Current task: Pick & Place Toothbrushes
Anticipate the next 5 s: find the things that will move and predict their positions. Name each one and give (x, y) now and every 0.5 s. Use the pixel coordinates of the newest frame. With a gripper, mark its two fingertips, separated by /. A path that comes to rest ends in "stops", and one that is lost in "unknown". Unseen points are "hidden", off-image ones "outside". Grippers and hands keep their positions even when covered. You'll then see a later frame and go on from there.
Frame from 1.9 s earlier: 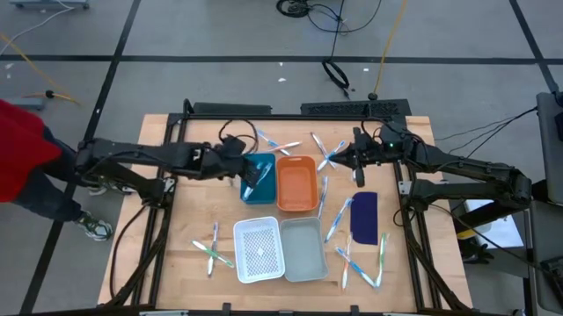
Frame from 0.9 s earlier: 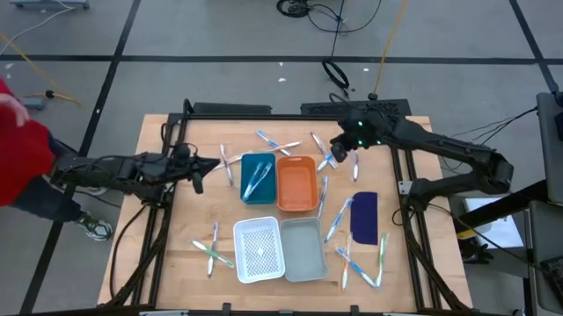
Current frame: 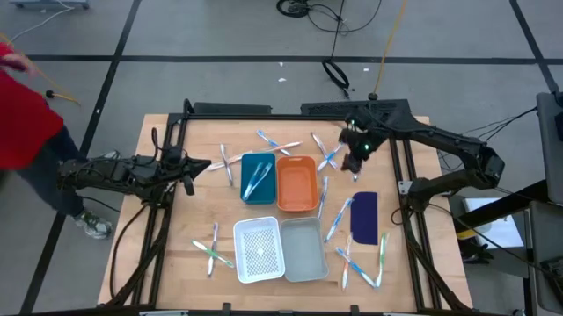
blue and white toothbrush: (338, 220) (338, 220) (338, 220) (338, 220) (338, 220) (338, 220) (338, 220) (338, 220) (338, 220) (333, 210) (339, 197)
robot's left gripper: (212, 161)/(213, 162) (213, 163)/(213, 163) (214, 170)/(214, 170) (203, 167)/(203, 168) stops
robot's right gripper: (342, 172)/(345, 168) (347, 198)/(349, 194) (344, 205)/(350, 205) (337, 211)/(344, 213) (340, 212)/(347, 215) (336, 217)/(343, 219) (337, 219)/(343, 221) (334, 219)/(340, 222) (337, 219)/(338, 220) (333, 207)/(333, 207) (338, 196)/(339, 196)

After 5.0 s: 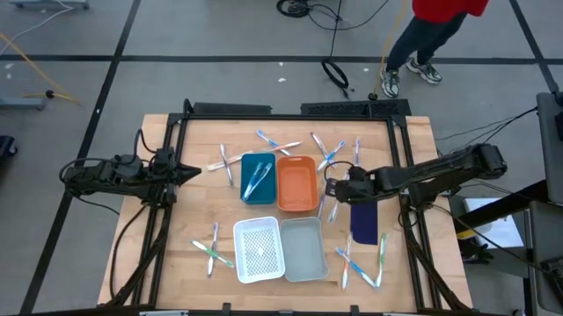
blue and white toothbrush: (339, 197) (330, 168) (318, 164) (315, 166) (300, 161) (280, 159) (259, 158) (255, 159) stops
robot's left gripper: (203, 170)/(203, 171) (203, 170)/(203, 171) (203, 170)/(203, 171) (203, 170)/(203, 171) (203, 171)/(203, 172) (207, 167)/(207, 172) (226, 170)/(226, 180) (242, 170)/(242, 178) (253, 167)/(252, 174) (262, 168)/(260, 175) (265, 171)/(264, 175)
robot's right gripper: (338, 196)/(339, 196) (328, 166)/(328, 166) (316, 158)/(316, 158) (314, 159)/(314, 158) (299, 161)/(299, 161) (278, 161)/(278, 161) (257, 157)/(257, 157) (250, 158)/(250, 157) stops

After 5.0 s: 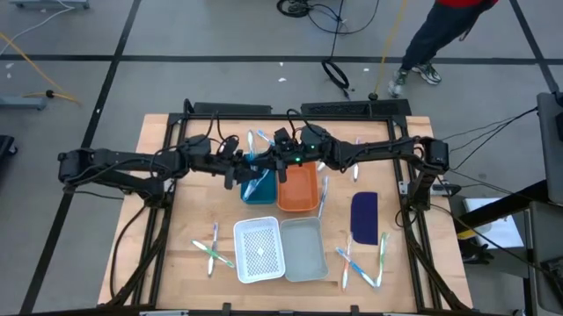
blue and white toothbrush: (252, 161) (251, 165) (251, 169) (249, 173) (248, 176) (252, 175) (258, 177) (255, 179) stops
robot's left gripper: (265, 171)/(264, 175) (264, 177)/(264, 177) (262, 182)/(262, 183) (246, 189)/(246, 189) (248, 191)/(248, 191) (254, 190)/(254, 190) (258, 194)/(258, 194) (251, 194)/(251, 194) (254, 192)/(254, 192) (261, 191)/(262, 191) (256, 191)/(256, 191)
robot's right gripper: (250, 161)/(250, 161) (252, 166)/(252, 164) (256, 175)/(255, 170) (257, 164)/(258, 160) (286, 153)/(286, 153) (311, 155)/(311, 155) (321, 159)/(321, 159) (332, 156)/(332, 156) stops

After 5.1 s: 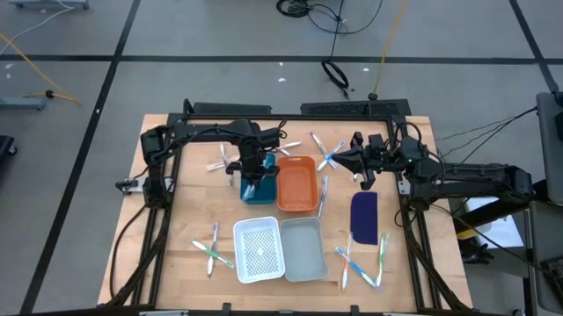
robot's left gripper: (255, 190)/(256, 191) (257, 190)/(259, 190) (251, 188)/(259, 190) (240, 165)/(250, 168) (235, 151)/(244, 157) (235, 154)/(242, 161) (222, 158)/(228, 165) (217, 159)/(222, 165) (217, 162)/(222, 168) stops
robot's right gripper: (332, 156)/(332, 156) (332, 156)/(332, 156) (332, 158)/(332, 158) (332, 158)/(332, 158) (332, 158)/(332, 158) (329, 148)/(329, 148) (326, 156)/(326, 156) (336, 191)/(336, 191) (355, 238)/(355, 238) (362, 267)/(362, 267) (364, 271)/(364, 270)

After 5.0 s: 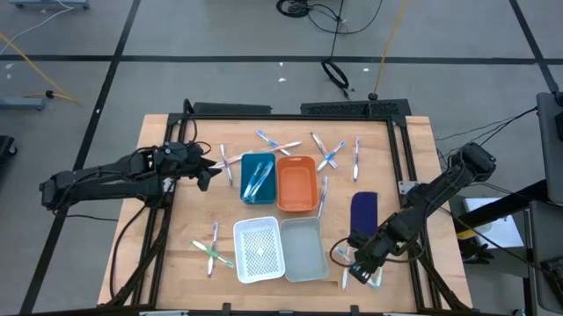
blue and white toothbrush: (356, 268) (356, 268) (356, 268) (356, 268) (355, 265) (355, 261) (348, 247) (337, 225) (322, 214) (303, 196) (285, 180)
robot's left gripper: (218, 163)/(223, 170) (218, 163)/(223, 170) (218, 164)/(223, 171) (219, 165)/(223, 172) (219, 167)/(223, 174) (219, 167)/(223, 175) (220, 169)/(223, 176) (220, 169)/(223, 176) (219, 167)/(223, 174) (221, 163)/(225, 170) (232, 162)/(232, 169)
robot's right gripper: (364, 271)/(364, 270) (358, 275)/(363, 267) (356, 275)/(362, 267) (355, 272)/(360, 265) (357, 269)/(361, 263) (353, 261)/(353, 261) (344, 244)/(344, 244) (327, 214)/(327, 214) (317, 203)/(317, 203) (294, 195)/(294, 195) (282, 181)/(282, 181)

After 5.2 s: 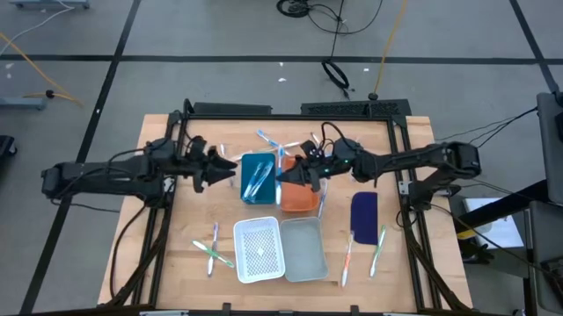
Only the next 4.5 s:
blue and white toothbrush: (279, 176) (267, 172) (266, 172) (266, 172) (266, 173) (261, 176) (253, 180) (243, 184) (249, 178) (256, 178)
robot's left gripper: (239, 166)/(237, 173) (260, 175)/(256, 181) (268, 178)/(265, 185) (280, 184)/(279, 193) (279, 187)/(278, 188) (274, 190)/(274, 190) (249, 188)/(249, 188) (248, 199)/(248, 199) (252, 192)/(252, 192) (256, 191)/(257, 191)
robot's right gripper: (276, 178)/(276, 177) (264, 172)/(264, 172) (263, 172)/(263, 171) (262, 170)/(262, 170) (262, 174)/(262, 173) (264, 182)/(264, 178) (266, 182)/(266, 176) (275, 171)/(275, 163) (298, 167)/(299, 158) (321, 160)/(321, 151)

